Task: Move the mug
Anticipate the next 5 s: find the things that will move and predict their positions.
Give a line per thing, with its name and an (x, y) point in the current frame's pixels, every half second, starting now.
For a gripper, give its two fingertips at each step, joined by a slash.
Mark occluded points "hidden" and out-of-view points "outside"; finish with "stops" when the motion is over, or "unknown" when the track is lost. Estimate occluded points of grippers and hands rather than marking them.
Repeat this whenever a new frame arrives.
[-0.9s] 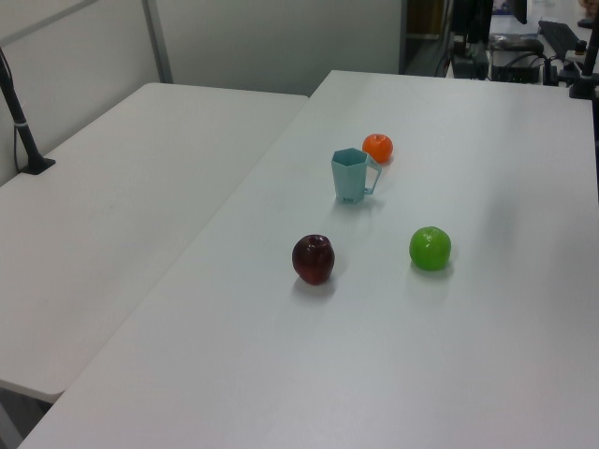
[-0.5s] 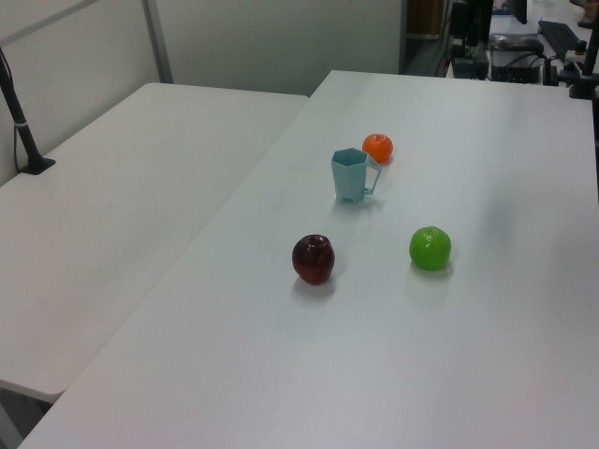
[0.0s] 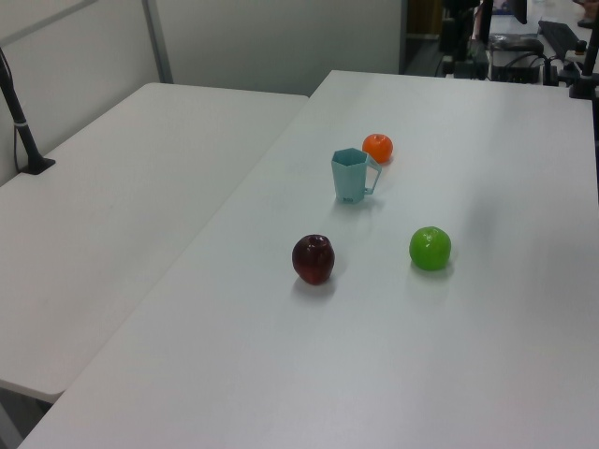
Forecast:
teal hexagonal mug: (354, 175) (354, 175) (354, 175) (354, 175) (354, 175) (353, 176) (352, 177) (352, 177) (351, 177) (351, 161) (371, 137)
gripper: (460, 61)/(448, 73) (413, 93)/(401, 107) (386, 132)/(376, 148) (380, 148)/(373, 166) (376, 159)/(369, 176) (376, 166)/(371, 180) (375, 171)/(372, 181) (377, 176)/(374, 184) (377, 178)/(375, 184) (374, 169)/(373, 174) (393, 137)/(391, 142)

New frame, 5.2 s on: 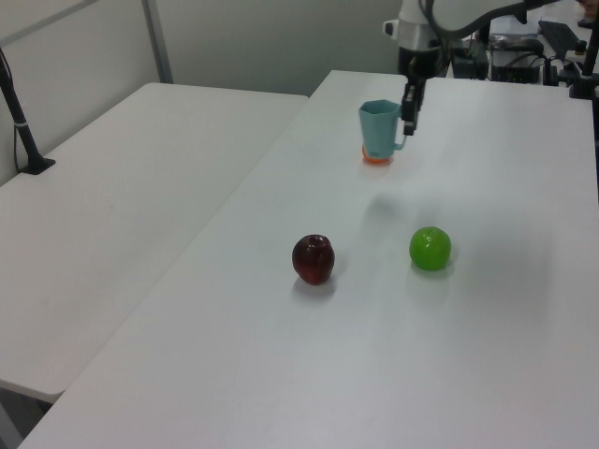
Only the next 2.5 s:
teal hexagonal mug: (383, 128) (430, 148) (440, 171) (439, 184) (440, 189) (441, 189)
gripper: (410, 130)/(408, 135) (458, 145)/(456, 150) (475, 171)/(473, 176) (469, 185)/(467, 189) (471, 182)/(465, 195) (467, 145)/(461, 159)

